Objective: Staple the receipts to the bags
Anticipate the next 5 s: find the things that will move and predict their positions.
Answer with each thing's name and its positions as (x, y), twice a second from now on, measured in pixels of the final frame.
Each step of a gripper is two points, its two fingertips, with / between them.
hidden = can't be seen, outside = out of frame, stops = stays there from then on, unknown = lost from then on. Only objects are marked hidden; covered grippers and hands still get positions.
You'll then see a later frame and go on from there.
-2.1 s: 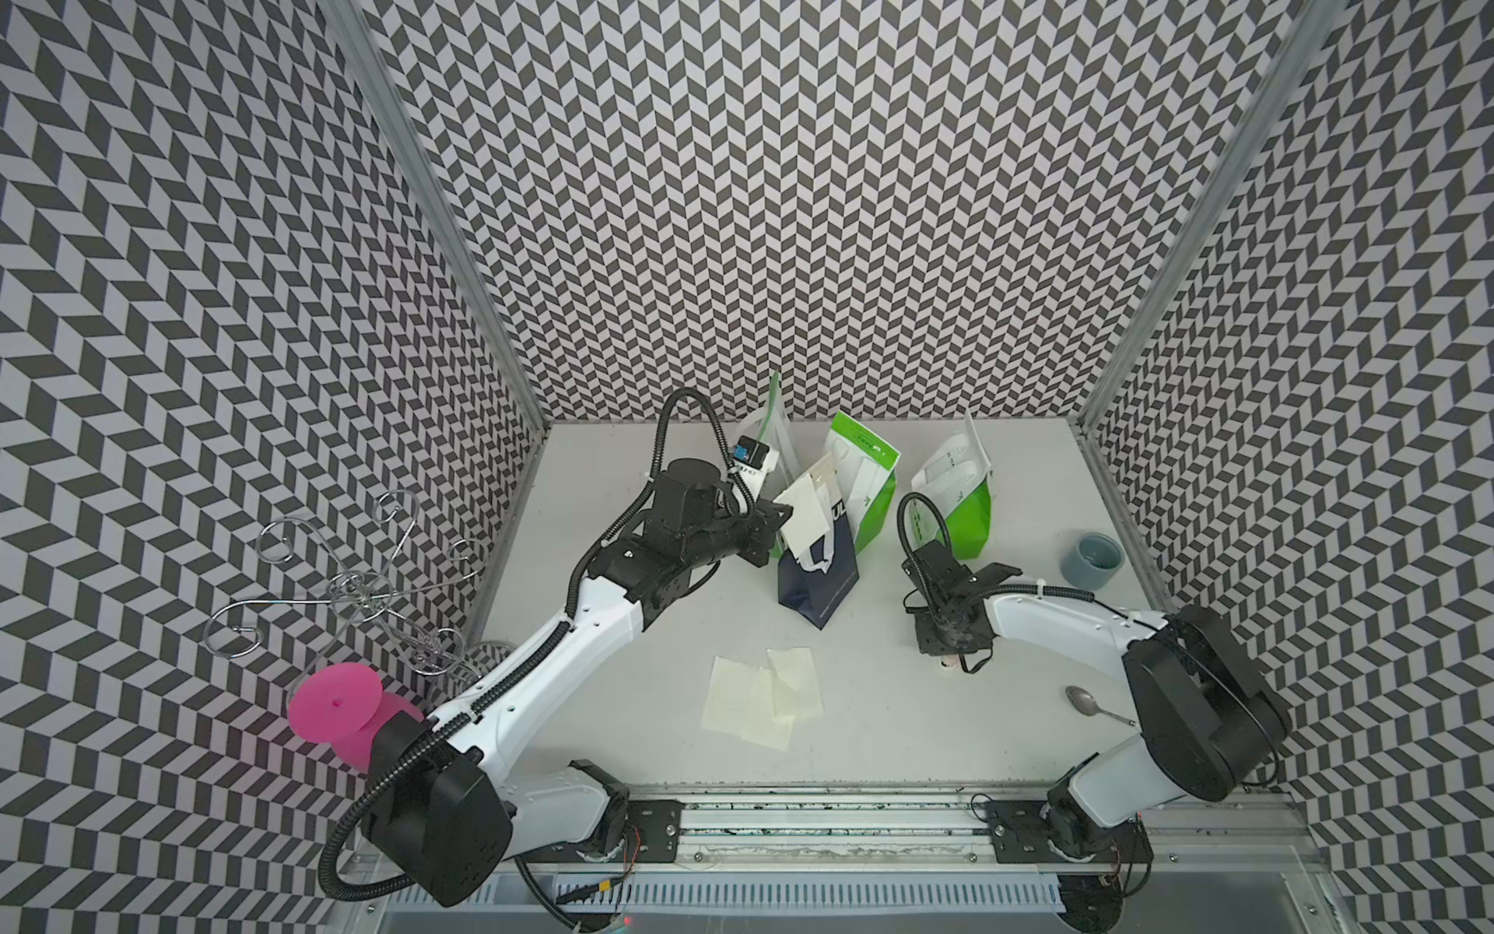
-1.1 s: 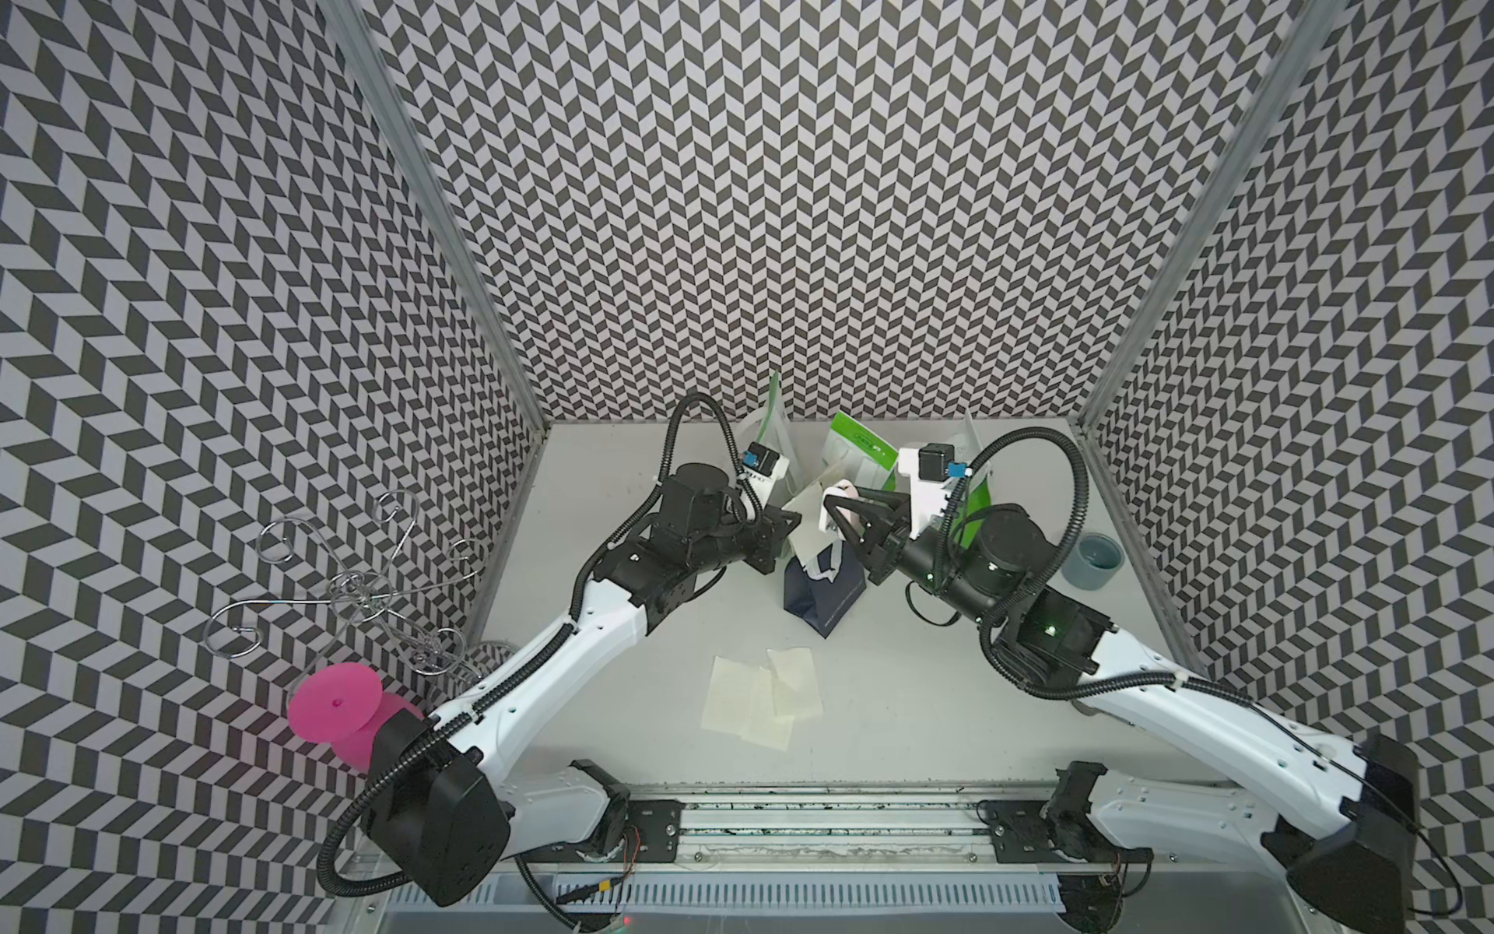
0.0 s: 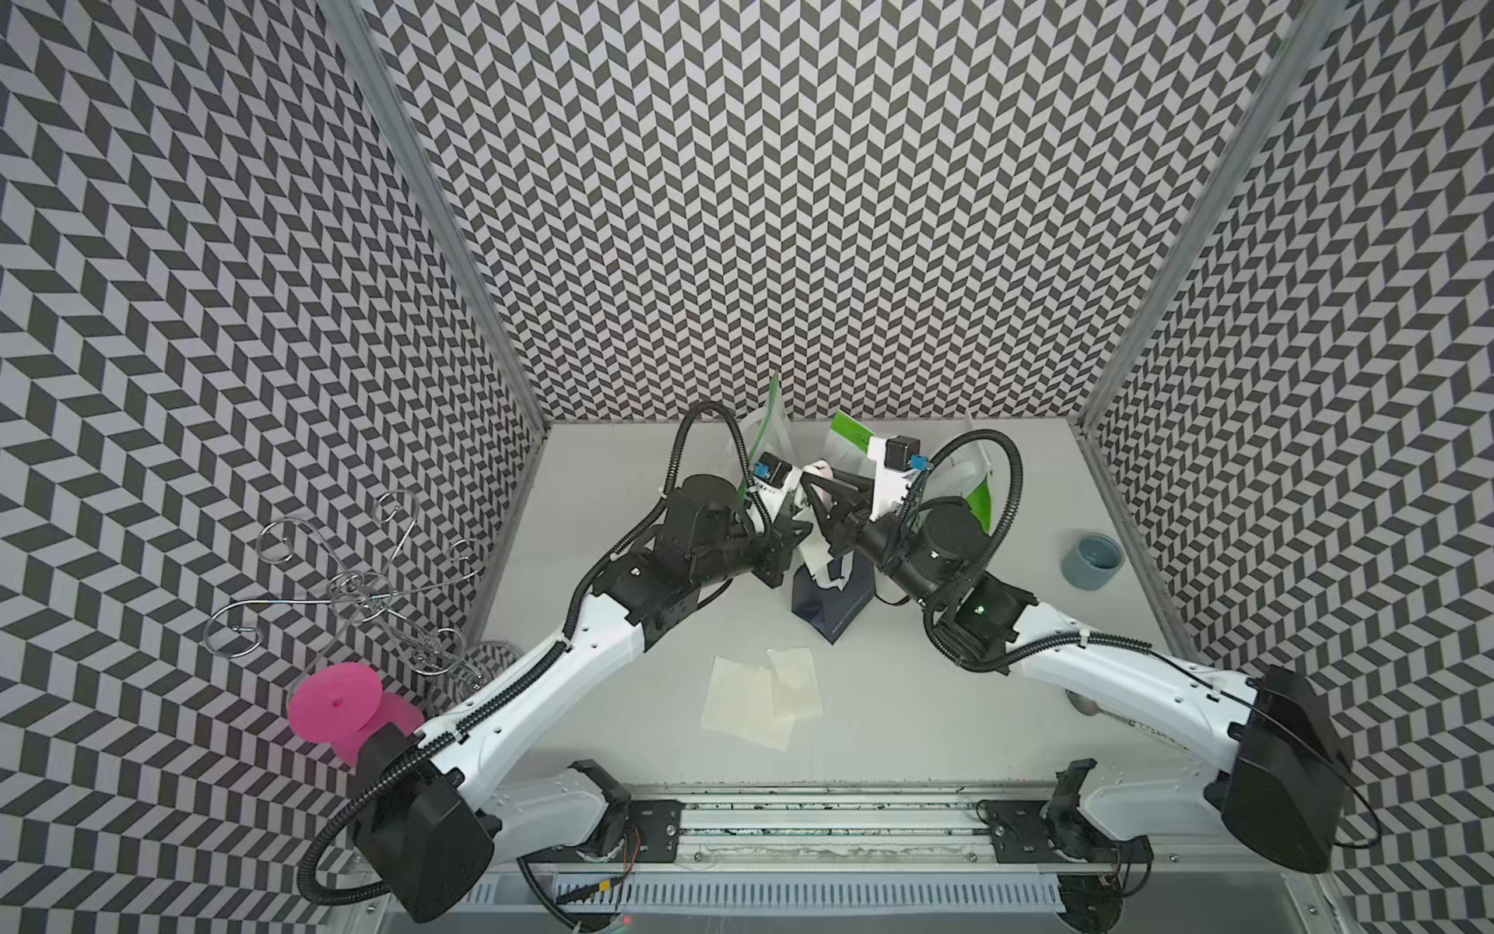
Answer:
navy blue bag with white handles: (831, 577) (831, 577) (831, 578) (832, 579) (833, 581) (835, 583) (832, 591) (831, 594) (831, 595) (850, 634) (868, 673)
cream paper receipt: (817, 539) (817, 539) (817, 543) (818, 547) (821, 549) (824, 551) (822, 560) (823, 563) (824, 563) (836, 603) (847, 643)
small pink stapler: (815, 483) (815, 485) (817, 493) (820, 500) (824, 504) (828, 508) (831, 518) (833, 526) (836, 532) (846, 570) (857, 608)
robot's left gripper: (809, 527)/(810, 527) (809, 527)/(810, 528) (810, 528)/(811, 529) (806, 532)/(807, 532) (815, 536)/(816, 537) (815, 536)/(816, 537) (815, 542)/(816, 543) (814, 549)/(815, 550) (819, 549)/(819, 550) (827, 573)/(827, 574) (839, 624)/(839, 626)
robot's right gripper: (805, 474)/(818, 469) (803, 479)/(816, 474) (805, 487)/(819, 481) (804, 517)/(837, 502) (820, 523)/(852, 504) (820, 527)/(830, 520) (819, 537)/(831, 529) (816, 552)/(834, 540) (846, 558)/(889, 530) (910, 571)/(951, 527) (874, 629)/(906, 566)

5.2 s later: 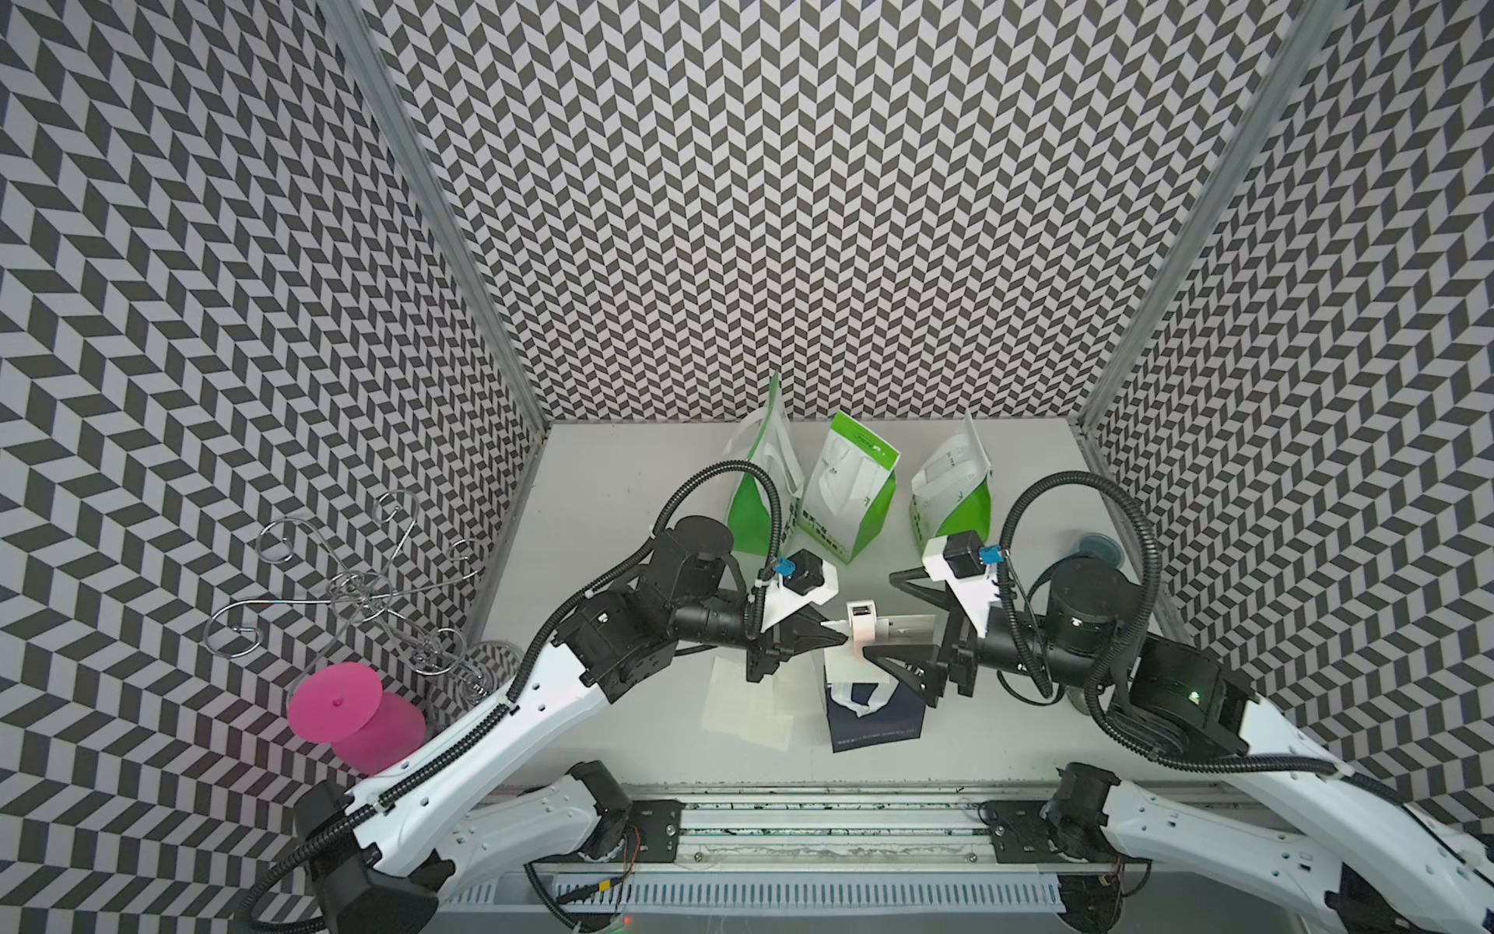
navy blue bag with white handles: (875, 689) (875, 689) (875, 691) (879, 673) (882, 649) (879, 630) (881, 637) (881, 624) (878, 619) (870, 622) (863, 625)
cream paper receipt: (852, 658) (852, 661) (850, 663) (854, 642) (858, 618) (859, 598) (861, 597) (860, 586) stops
small pink stapler: (861, 623) (859, 630) (857, 623) (857, 609) (858, 588) (863, 562) (862, 547) (867, 531) (875, 523) (874, 529) (899, 520)
robot's left gripper: (844, 635)/(844, 637) (844, 641)/(844, 643) (842, 642)/(842, 644) (840, 640)/(840, 642) (844, 604)/(844, 606) (852, 582)/(853, 584) (851, 580)/(852, 581) (849, 563)/(850, 564) (850, 560)/(851, 561) (845, 566)/(846, 567) (838, 567)/(839, 568)
robot's right gripper: (864, 651)/(888, 583) (852, 670)/(868, 600) (853, 651)/(859, 620) (852, 648)/(858, 621) (869, 578)/(907, 520) (841, 546)/(875, 505) (838, 544)/(852, 530) (847, 514)/(863, 504) (861, 509)/(876, 501) (852, 528)/(865, 515) (884, 507)/(901, 499)

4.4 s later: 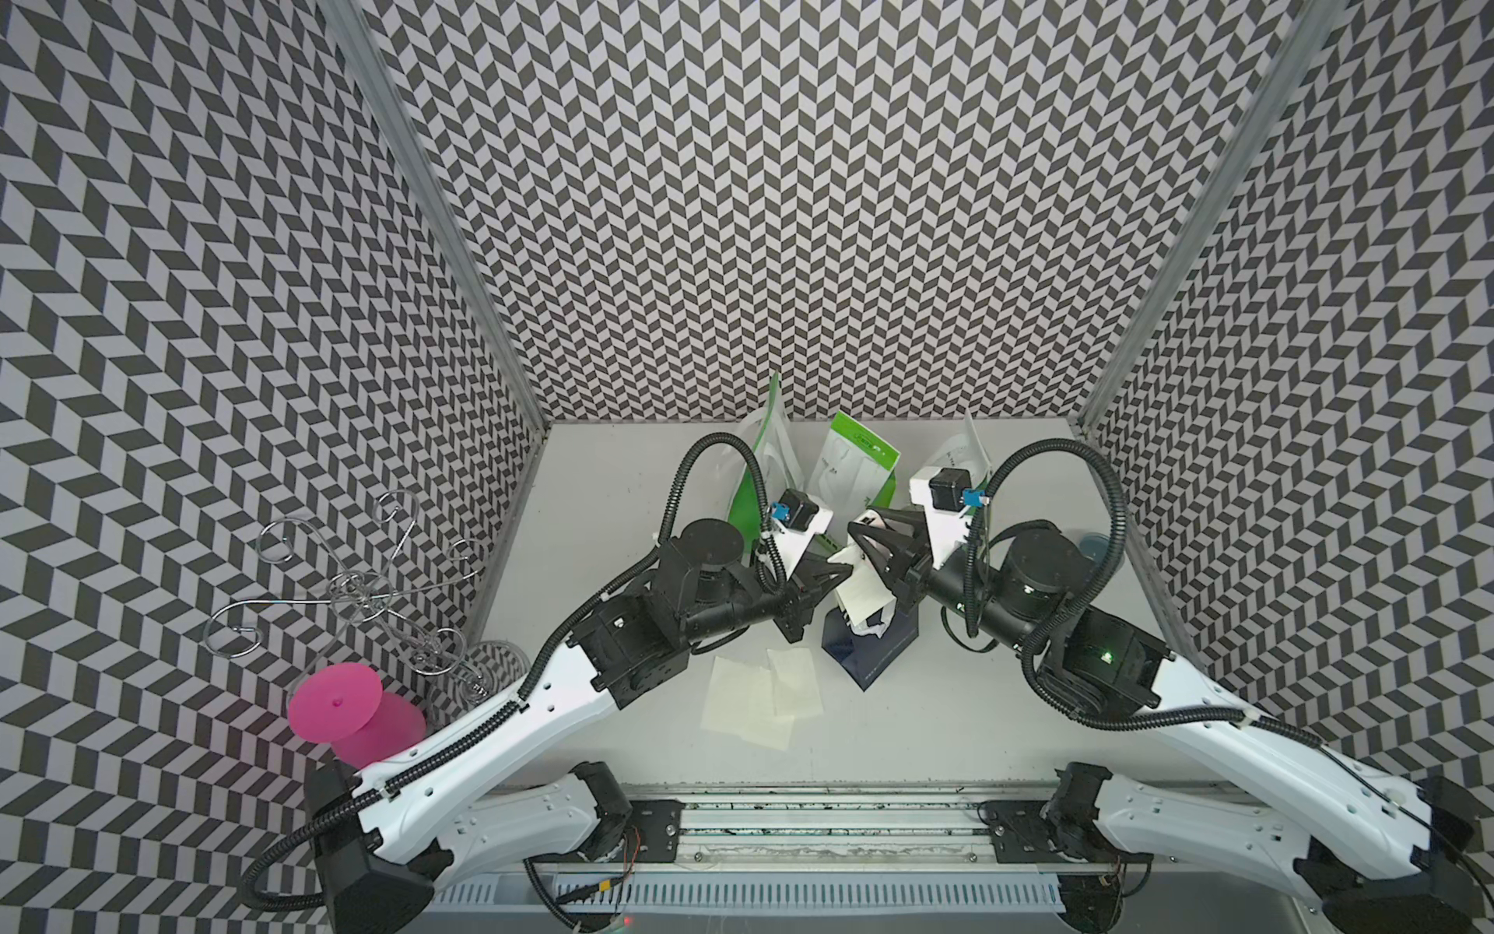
small pink stapler: (871, 530) (895, 521) (915, 523) (896, 524) (876, 525) (869, 518) (863, 515) (860, 524) (868, 535) (872, 544) (861, 550)
robot's right gripper: (853, 522)/(867, 511) (881, 506)/(899, 498) (896, 514)/(912, 506) (892, 501)/(907, 491) (865, 512)/(877, 499) (844, 513)/(858, 502) (846, 503)/(861, 493) (840, 518)/(856, 508) (852, 526)/(868, 517) (858, 534)/(875, 525) (872, 559)/(922, 525)

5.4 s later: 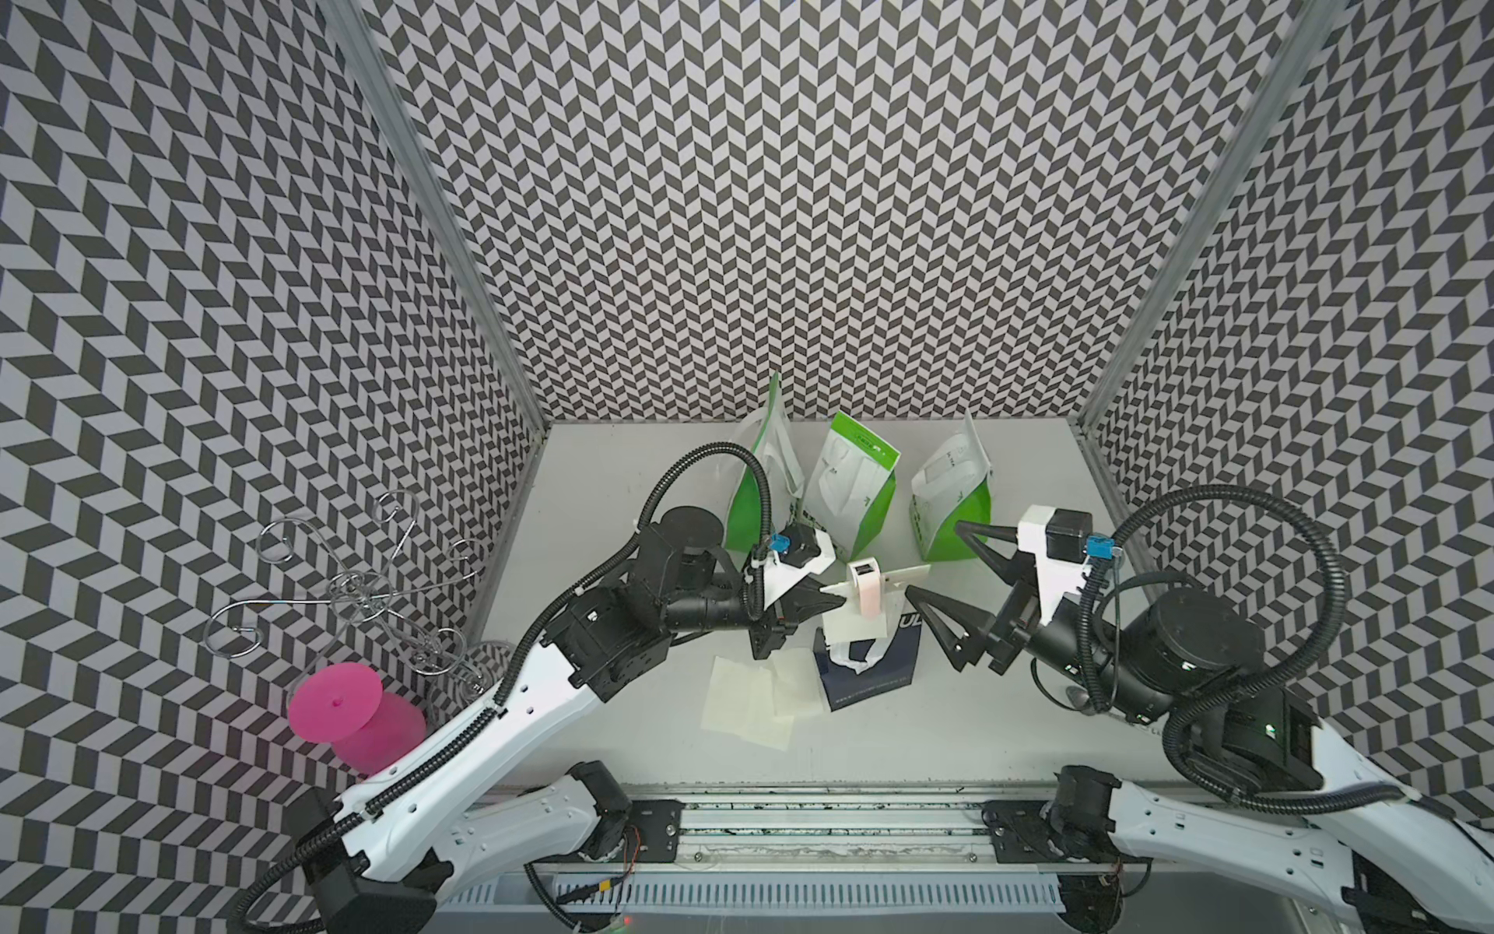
navy blue bag with white handles: (868, 640) (873, 667) (875, 682) (877, 682) (880, 679) (880, 640) (882, 643) (884, 635) (866, 622) (794, 602) (693, 554)
cream paper receipt: (854, 612) (853, 637) (852, 653) (855, 654) (859, 651) (861, 607) (863, 602) (864, 590) (848, 576) (780, 555) (676, 502)
small pink stapler: (866, 586) (864, 610) (862, 614) (867, 608) (875, 605) (868, 567) (863, 549) (887, 518) (922, 502) (932, 522) (925, 538)
robot's left gripper: (842, 597)/(842, 598) (843, 625)/(843, 627) (842, 632)/(842, 634) (841, 635)/(841, 637) (852, 628)/(852, 630) (847, 591)/(848, 592) (850, 582)/(852, 583) (851, 575)/(852, 576) (845, 567)/(846, 568) (767, 569)/(769, 570) (649, 513)/(650, 513)
robot's right gripper: (903, 589)/(949, 529) (864, 649)/(892, 572) (845, 656)/(865, 579) (852, 627)/(856, 605) (846, 620)/(874, 557) (867, 541)/(904, 487) (836, 554)/(863, 523) (852, 523)/(869, 512) (910, 483)/(927, 477) (923, 515)/(939, 511) (916, 525)/(932, 521)

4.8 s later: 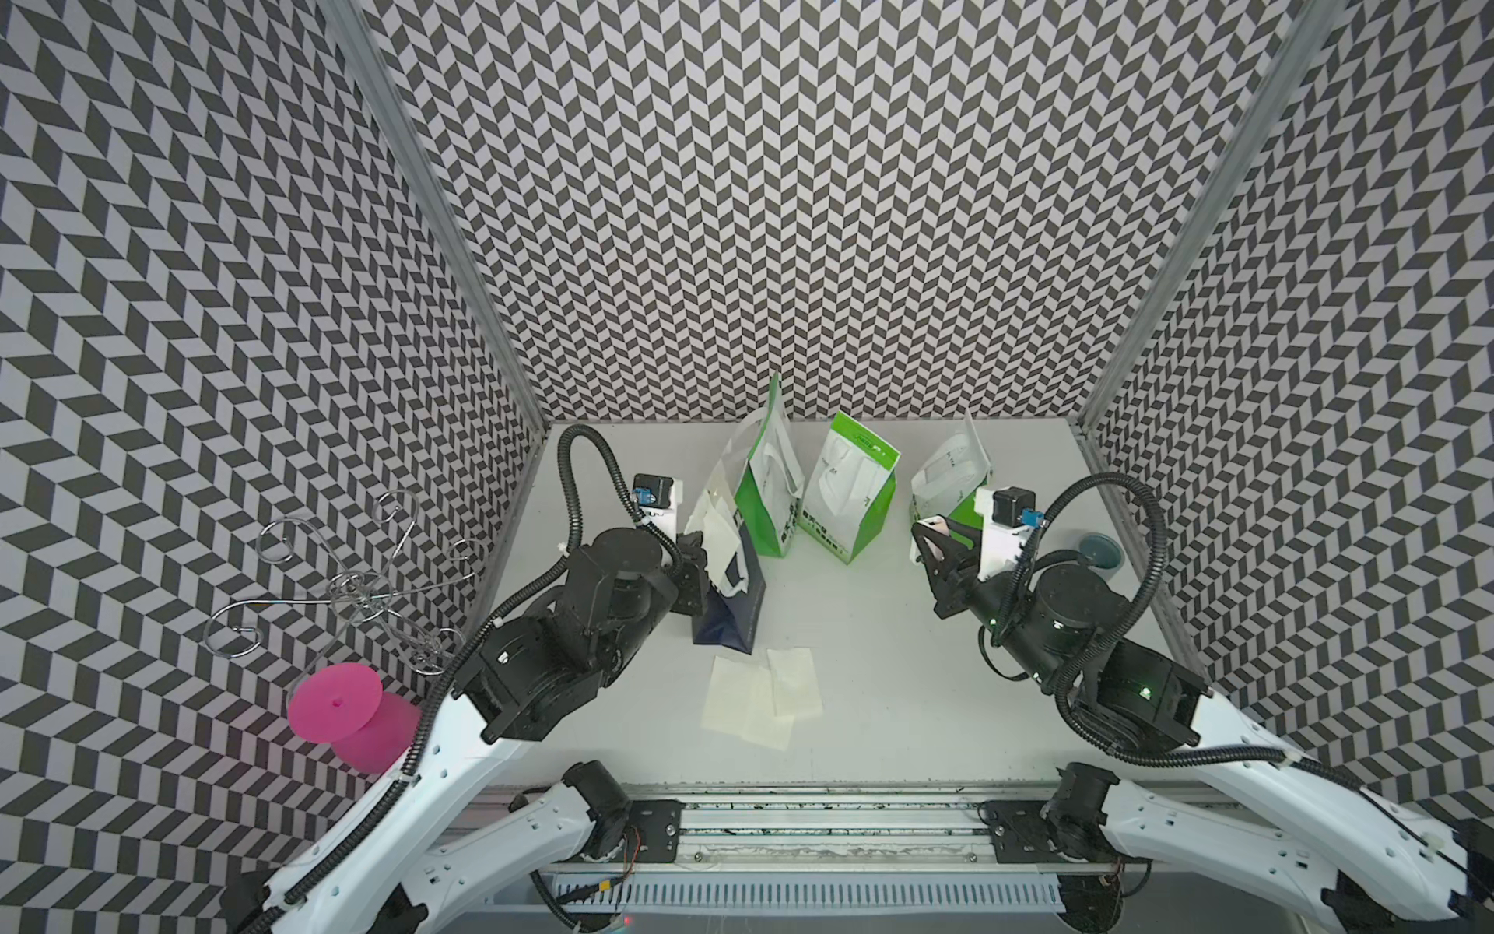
navy blue bag with white handles: (728, 581) (640, 514) (638, 498) (637, 488) (637, 488) hidden (637, 488) stops
cream paper receipt: (714, 530) (619, 460) (620, 453) (620, 449) (619, 451) hidden (619, 451) stops
small pink stapler: (927, 535) (922, 544) (921, 547) (920, 552) (920, 573) (920, 611) (921, 626) stops
robot's left gripper: (697, 536)/(699, 536) (613, 472)/(614, 472) (602, 438)/(606, 437) (585, 436)/(622, 426) (648, 401)/(690, 397) (715, 444)/(755, 444) (703, 496)/(742, 492) (686, 568)/(729, 557) (676, 587)/(717, 577) stops
robot's right gripper: (917, 524)/(934, 520) (915, 530)/(931, 525) (913, 531)/(929, 527) (910, 536)/(926, 532) (907, 567)/(921, 566) (912, 605)/(927, 605) (898, 601)/(939, 601) (787, 520)/(840, 505) (715, 448)/(766, 447) (733, 458)/(755, 457) (757, 472)/(760, 471)

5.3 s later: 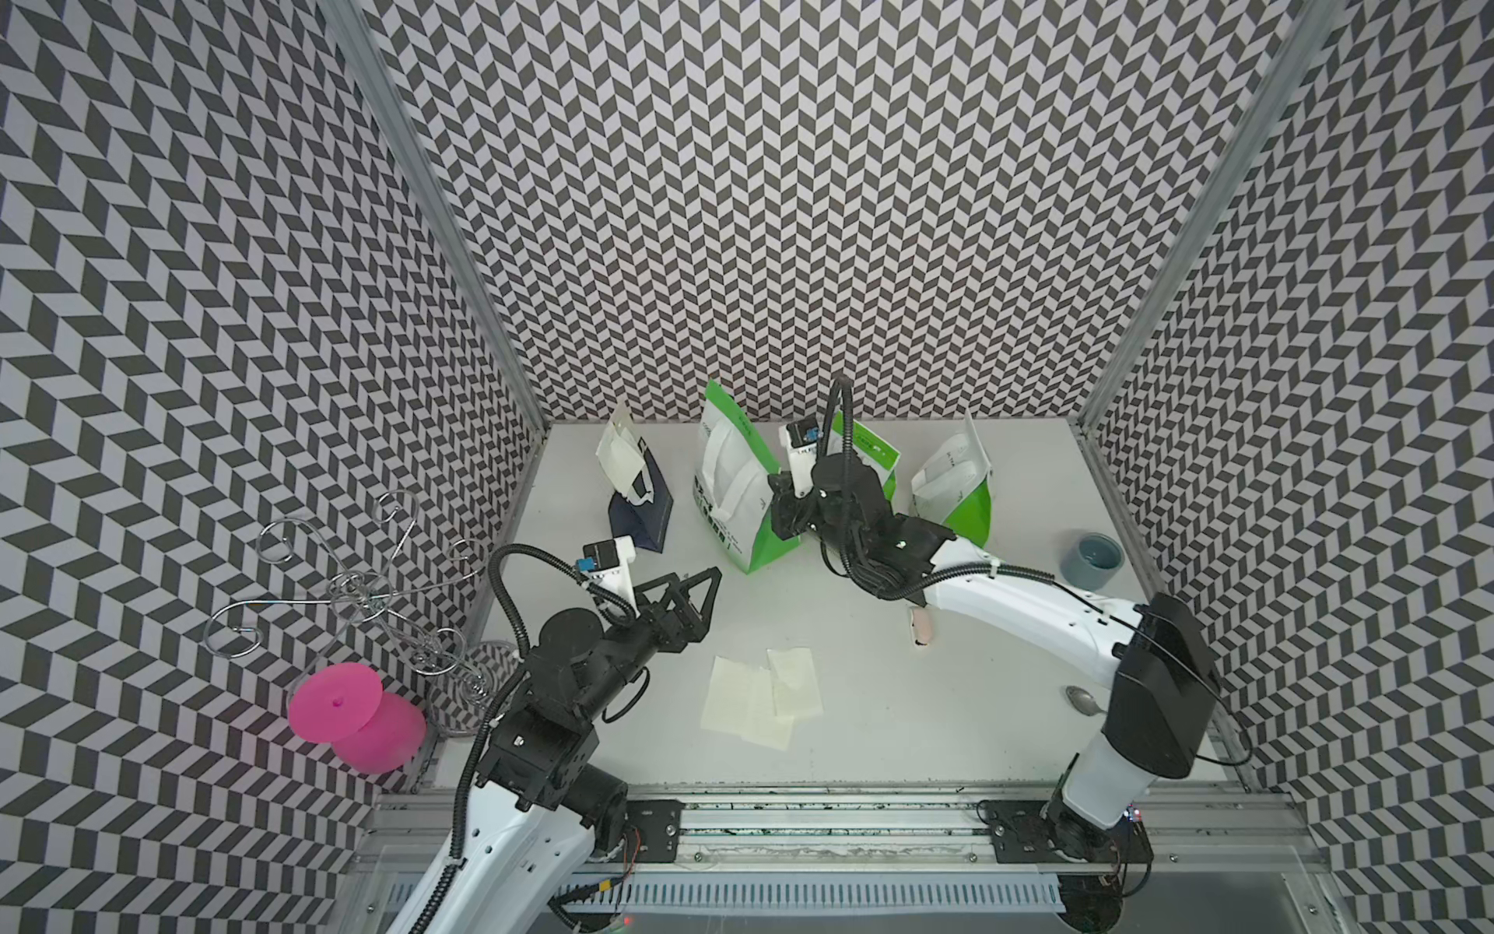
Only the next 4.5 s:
large green and white bag: (745, 483) (773, 481) (782, 549) (784, 553) stops
robot's left gripper: (679, 576)/(718, 571) (694, 567)/(732, 577) (701, 570)/(739, 588) (705, 573)/(742, 593) (699, 571)/(740, 590) (681, 566)/(726, 581) (674, 573)/(719, 587) (667, 580)/(713, 595) stops
robot's right gripper: (769, 477)/(771, 476) (818, 479)/(820, 477) (840, 525)/(841, 523) (845, 541)/(850, 526) (857, 533)/(882, 494) (847, 600)/(879, 575) (812, 676)/(846, 650) (779, 716)/(821, 683) (768, 717)/(809, 684) (784, 709)/(808, 691)

